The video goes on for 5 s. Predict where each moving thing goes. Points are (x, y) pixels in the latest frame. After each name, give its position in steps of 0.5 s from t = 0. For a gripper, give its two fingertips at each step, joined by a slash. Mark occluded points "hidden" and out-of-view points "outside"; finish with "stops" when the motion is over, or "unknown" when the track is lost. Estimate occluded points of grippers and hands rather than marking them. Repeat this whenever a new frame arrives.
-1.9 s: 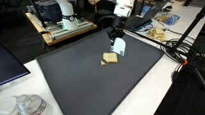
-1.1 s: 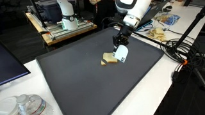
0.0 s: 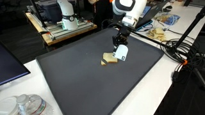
white dough scraper: (121, 53) (119, 49) (118, 43) (117, 42) (116, 41) (114, 40) (108, 43) (109, 45) (113, 47) (115, 48) (113, 49)
gripper: (115, 52)/(115, 52) (114, 49)/(114, 49) (112, 45)/(113, 45) (111, 42)/(111, 42) (111, 42)/(112, 41) (108, 42)/(108, 42) (101, 44)/(101, 43) (102, 45)/(102, 45) (107, 46)/(107, 46) stops

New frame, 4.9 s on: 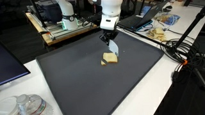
white dough scraper: (113, 48) (110, 50) (110, 52) (109, 53) (109, 55) (109, 55) (109, 55) stops
gripper: (108, 45)/(108, 45) (106, 47)/(106, 47) (106, 49)/(106, 49) (105, 51)/(105, 51) (105, 51)/(106, 51) stops

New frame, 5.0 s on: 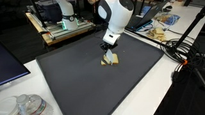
white dough scraper: (109, 57) (108, 55) (110, 49) (115, 45) (119, 44) (122, 47) (123, 50) (124, 52) (124, 50) (124, 48) (123, 45)
gripper: (105, 53)/(106, 52) (104, 52)/(104, 52) (104, 47)/(105, 47) (109, 43)/(109, 43) (113, 43)/(113, 43) (115, 46)/(115, 46) (116, 50)/(116, 50) (117, 50)/(118, 50) (118, 49)/(118, 49) (118, 46)/(119, 47) (115, 46)/(116, 46)

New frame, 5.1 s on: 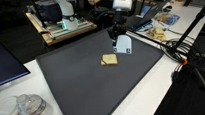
white dough scraper: (123, 45) (118, 45) (114, 42) (105, 44) (102, 47) (102, 53) (103, 53) (103, 48) (103, 41) (104, 36) (106, 33)
gripper: (115, 46)/(115, 46) (110, 45)/(111, 45) (108, 43)/(108, 42) (99, 44)/(100, 44) (101, 47)/(101, 47) (102, 52)/(102, 52) (105, 53)/(105, 53) (105, 50)/(105, 50) (104, 43)/(105, 43) (105, 39)/(105, 39) (104, 37)/(104, 37)

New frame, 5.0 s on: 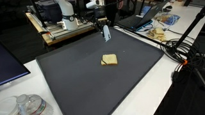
white dough scraper: (106, 33) (107, 36) (108, 39) (108, 41) (106, 44) (104, 46) (104, 46) (106, 45) (107, 45) stops
gripper: (104, 37)/(104, 37) (107, 34)/(107, 34) (102, 34)/(102, 34) (101, 43)/(101, 43) (99, 46)/(99, 46) (98, 45)/(98, 45) (98, 45)/(98, 45) (100, 44)/(100, 44) (100, 44)/(100, 44) (103, 43)/(104, 43) (104, 43)/(104, 43)

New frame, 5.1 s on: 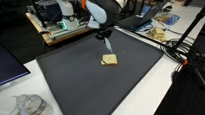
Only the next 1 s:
white dough scraper: (108, 45) (108, 42) (107, 36)
gripper: (104, 43)/(105, 43) (107, 42)/(107, 42) (105, 35)/(106, 35)

